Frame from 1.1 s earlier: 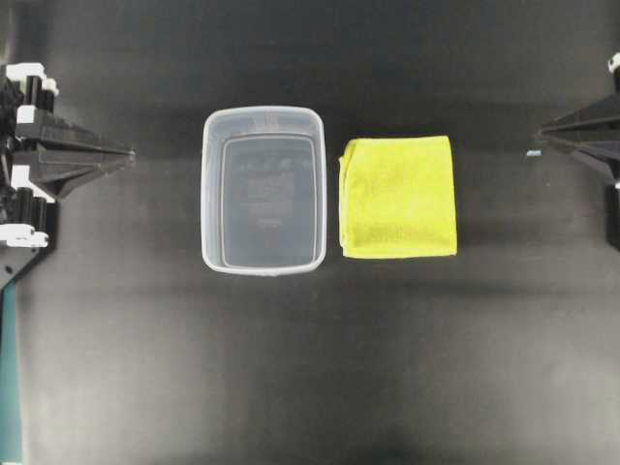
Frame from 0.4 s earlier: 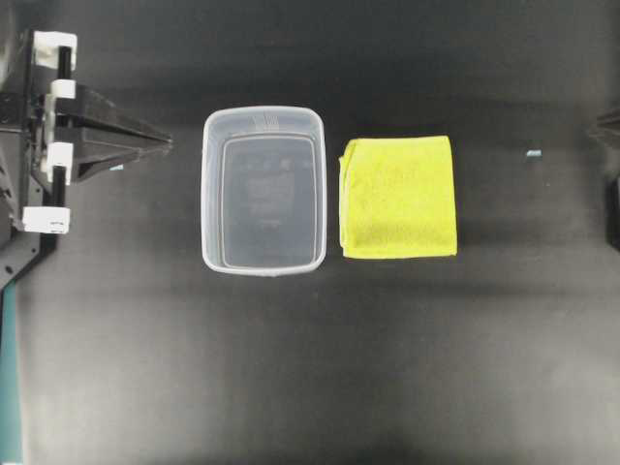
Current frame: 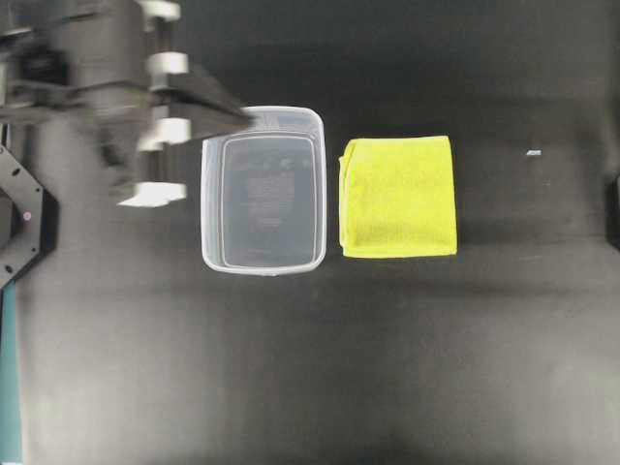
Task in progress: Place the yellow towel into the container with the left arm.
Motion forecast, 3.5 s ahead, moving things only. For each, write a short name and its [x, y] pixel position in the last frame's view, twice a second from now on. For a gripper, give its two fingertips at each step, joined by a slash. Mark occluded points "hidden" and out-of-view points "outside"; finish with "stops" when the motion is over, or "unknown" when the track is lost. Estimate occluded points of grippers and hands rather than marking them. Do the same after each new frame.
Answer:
yellow towel: [398, 198] [398, 198] [398, 198] [397, 201] [397, 204] [375, 191] [339, 166] [279, 177]
left gripper: [252, 115]/[252, 122] [350, 89]/[341, 161] [397, 112]/[387, 186] [398, 144]/[391, 192] [398, 176]/[395, 198] [374, 175]/[372, 185] [332, 148]/[330, 159] [267, 163]/[265, 173]

